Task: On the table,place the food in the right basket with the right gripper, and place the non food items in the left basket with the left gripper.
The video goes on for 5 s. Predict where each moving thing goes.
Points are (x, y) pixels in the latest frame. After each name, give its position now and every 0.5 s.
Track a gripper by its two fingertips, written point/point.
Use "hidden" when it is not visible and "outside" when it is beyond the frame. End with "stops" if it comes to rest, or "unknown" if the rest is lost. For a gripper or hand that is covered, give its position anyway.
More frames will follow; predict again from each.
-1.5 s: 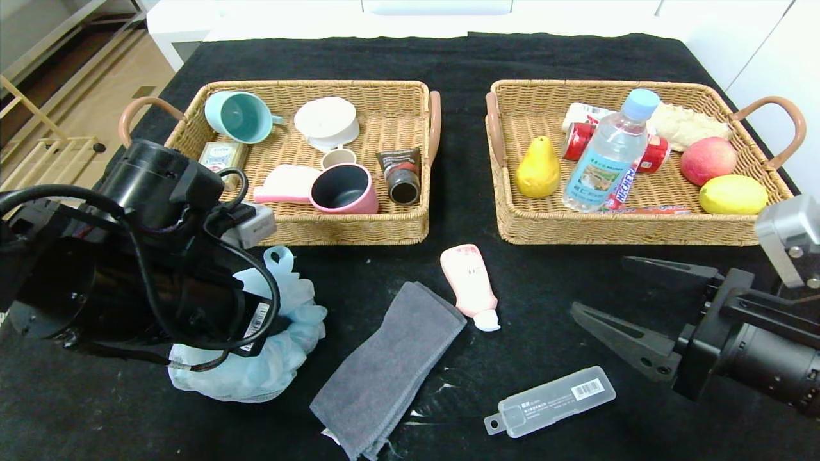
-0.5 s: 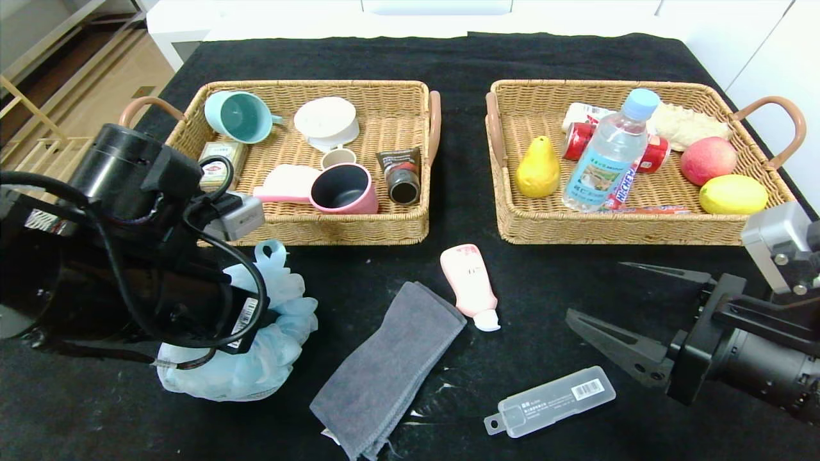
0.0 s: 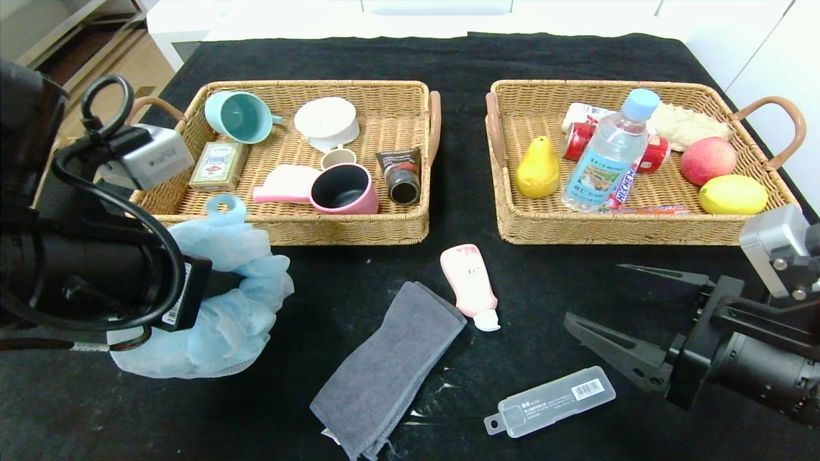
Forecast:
light blue bath pouf: (202, 296) (207, 221) (211, 145) (221, 118) (234, 123) (249, 129) (260, 133) stops
left gripper: (243, 280)/(231, 262) (239, 204)/(228, 188) (235, 128)/(225, 114) (242, 99)/(233, 86) (257, 102)/(247, 88) (263, 105)/(248, 84) (265, 113)/(245, 84) (273, 136)/(250, 104) (282, 159)/(254, 123) (333, 246)/(291, 203) (376, 320)/(313, 270)

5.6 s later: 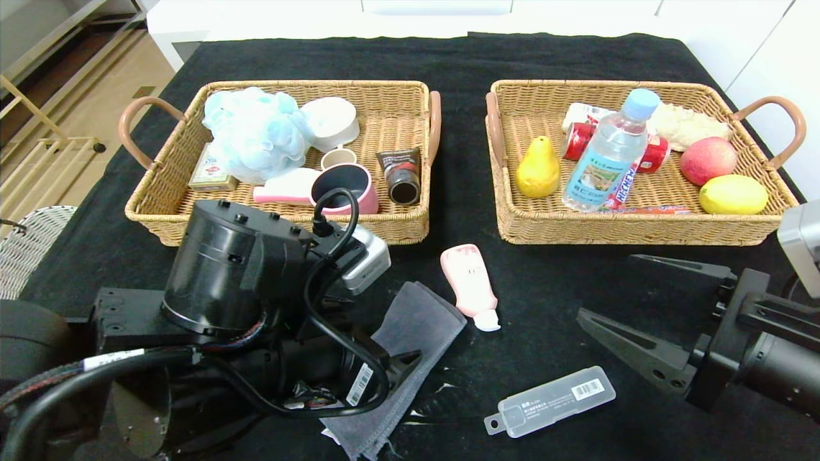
gray folded towel: (387, 369) (387, 369) (387, 367) (388, 365) (388, 364) (387, 362) (377, 331) (346, 279) (322, 213) (324, 158) (335, 135)
left gripper: (422, 355)/(348, 307) (423, 368)/(357, 324) (414, 367)/(365, 334) (405, 365)/(373, 343) (396, 364)/(382, 352) (397, 360)/(383, 349) (387, 330)/(374, 319) (361, 277)/(349, 266) (339, 205)/(328, 194) (342, 145)/(332, 135) (354, 122)/(344, 111)

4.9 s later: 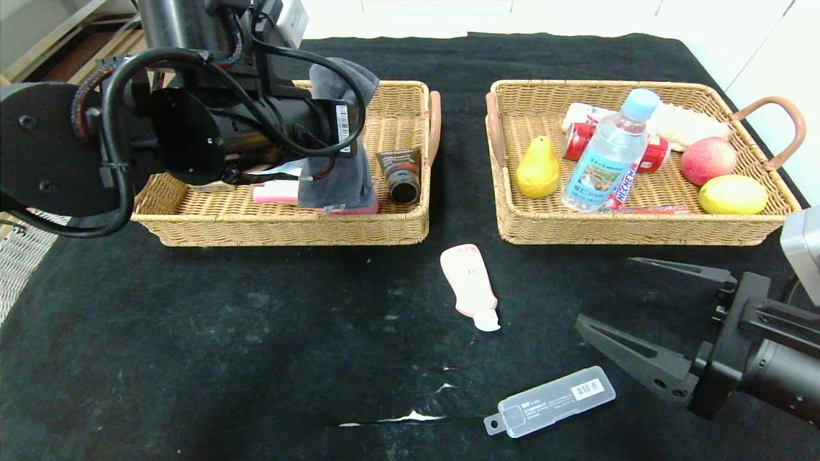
gray folded towel: (336, 137) (328, 124) (321, 116) (321, 125) (326, 146) stops
left gripper: (355, 123)/(345, 113) (347, 113)/(337, 103) (341, 106)/(330, 97) (346, 112)/(328, 97) (358, 118)/(322, 88) (372, 131)/(336, 99) (409, 163)/(370, 126) (451, 200)/(404, 165) (486, 238)/(431, 211) (505, 262)/(445, 241) (505, 268)/(444, 252)
right gripper: (577, 319)/(629, 259) (576, 321)/(628, 259) (576, 321)/(628, 259) (578, 318)/(630, 257) (578, 319)/(631, 257) (582, 317)/(634, 256) (584, 318)/(635, 255) (585, 320)/(636, 256) (588, 319)/(640, 254) (595, 309)/(648, 247) (606, 289)/(662, 234)

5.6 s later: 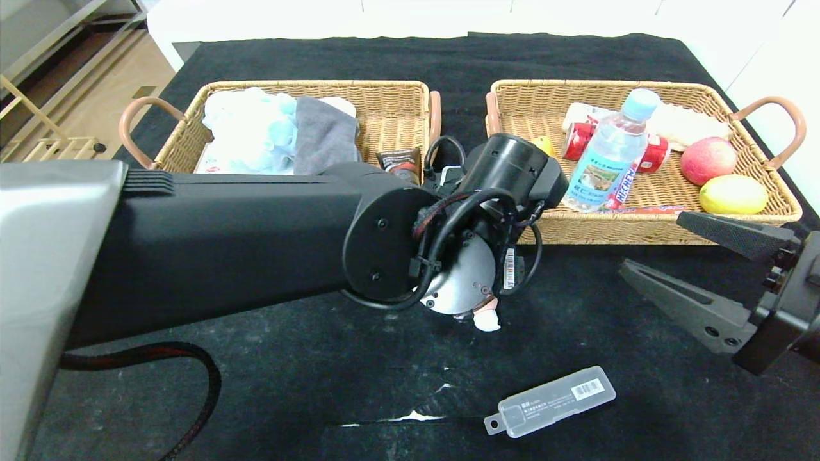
small pink bottle: (470, 286) (470, 285) (470, 284) (470, 283) (470, 282) (472, 277) (464, 255) (429, 212) (407, 170) (398, 144) (393, 141)
left gripper: (505, 275)/(443, 265) (496, 277)/(449, 271) (488, 279)/(455, 275) (488, 279)/(455, 275) (488, 278)/(455, 274) (490, 273)/(456, 269) (485, 248)/(449, 243) (452, 201)/(415, 196) (429, 159)/(393, 154) (421, 135)/(383, 129) (423, 136)/(375, 128)

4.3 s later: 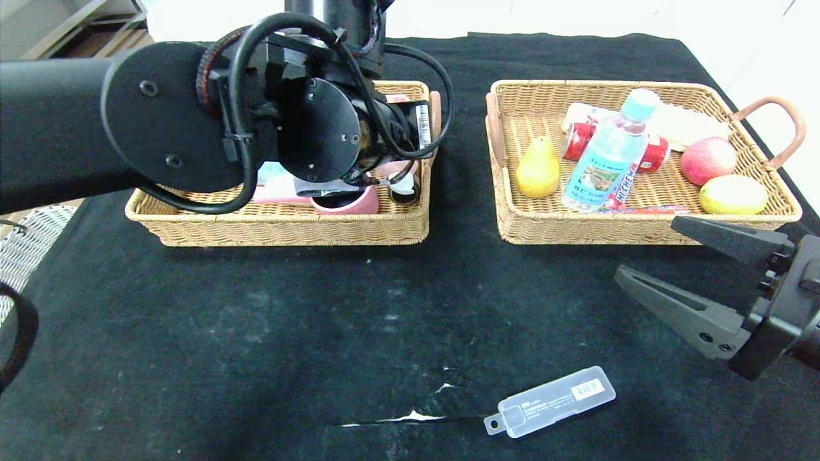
small pink bottle: (400, 145) (395, 142) (390, 139) hidden hidden hidden (370, 141) stops
left gripper: (420, 134)/(386, 129) (422, 136)/(378, 128) (424, 137)/(370, 127) (439, 155)/(384, 141) (456, 176)/(400, 156) (480, 214)/(423, 189) (523, 317)/(462, 285) (549, 391)/(487, 358) (551, 408)/(499, 368) (553, 425)/(512, 378) (546, 426)/(518, 382)
right gripper: (615, 271)/(671, 222) (617, 271)/(674, 220) (619, 270)/(676, 219) (622, 267)/(679, 217) (625, 264)/(683, 214) (631, 258)/(689, 210) (651, 236)/(712, 192) (681, 206)/(745, 168) (722, 181)/(781, 147) (763, 155)/(818, 127) (795, 158)/(819, 130)

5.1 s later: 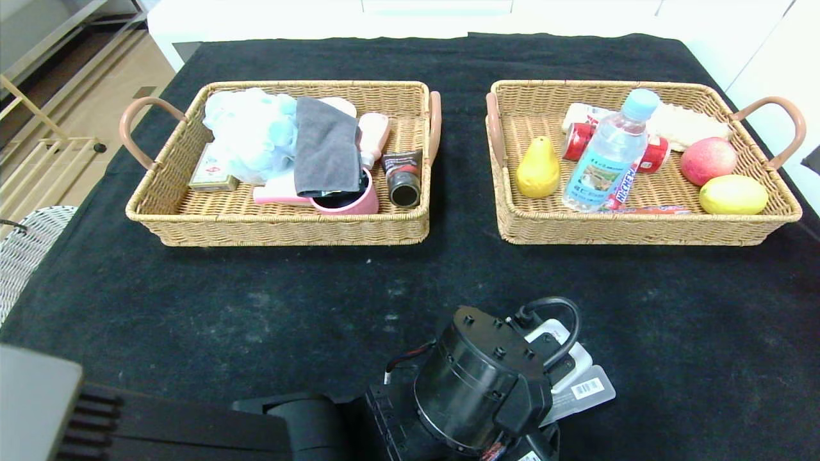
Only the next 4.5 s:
clear plastic case: (553, 402) (550, 385) (552, 374) (543, 352) (534, 329) (457, 271) (391, 219) (356, 172) (358, 131) (372, 125)
left gripper: (545, 426)/(520, 383) (541, 406)/(529, 374) (545, 400)/(524, 376) (533, 383)/(511, 361) (521, 366)/(498, 346) (456, 306)/(425, 290) (395, 251)/(361, 238) (365, 200)/(332, 189) (370, 157)/(337, 147) (385, 147)/(353, 138)
right gripper: (802, 161)/(819, 133) (798, 166)/(819, 138) (783, 164)/(819, 136) (778, 172)/(819, 141) (774, 181)/(819, 146) (750, 204)/(807, 159) (707, 256)/(758, 197) (690, 267)/(741, 207) (681, 271)/(732, 211) (680, 271)/(731, 210)

